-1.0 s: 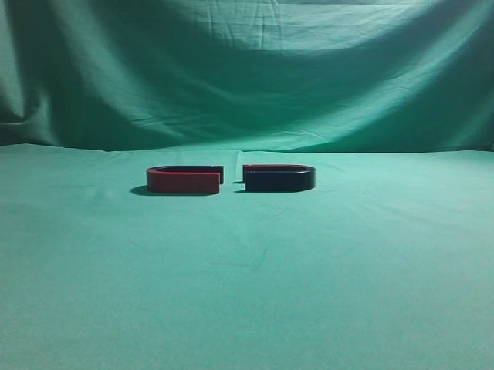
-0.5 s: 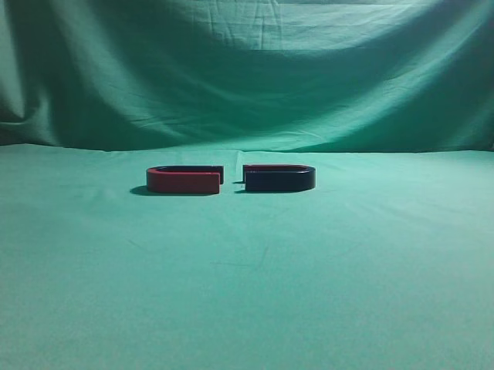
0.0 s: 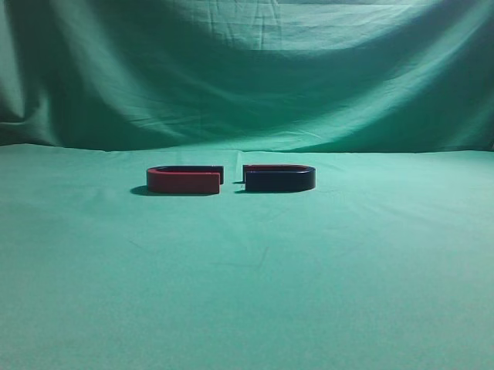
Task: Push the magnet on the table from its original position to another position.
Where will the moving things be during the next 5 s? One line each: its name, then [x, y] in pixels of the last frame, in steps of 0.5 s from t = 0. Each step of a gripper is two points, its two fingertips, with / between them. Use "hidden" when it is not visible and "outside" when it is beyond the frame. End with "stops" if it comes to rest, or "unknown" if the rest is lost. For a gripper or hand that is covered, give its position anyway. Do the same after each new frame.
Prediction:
red and dark blue horseshoe magnet: [279, 178] [279, 178] [279, 178] [279, 178] [279, 178] [278, 178] [271, 178] [264, 179] [257, 179] stops
robot's right gripper: outside outside outside outside [376, 120]/[376, 120] [346, 170]/[346, 170] [330, 177]/[330, 177] [302, 176]/[302, 176] [313, 62]/[313, 62] outside outside

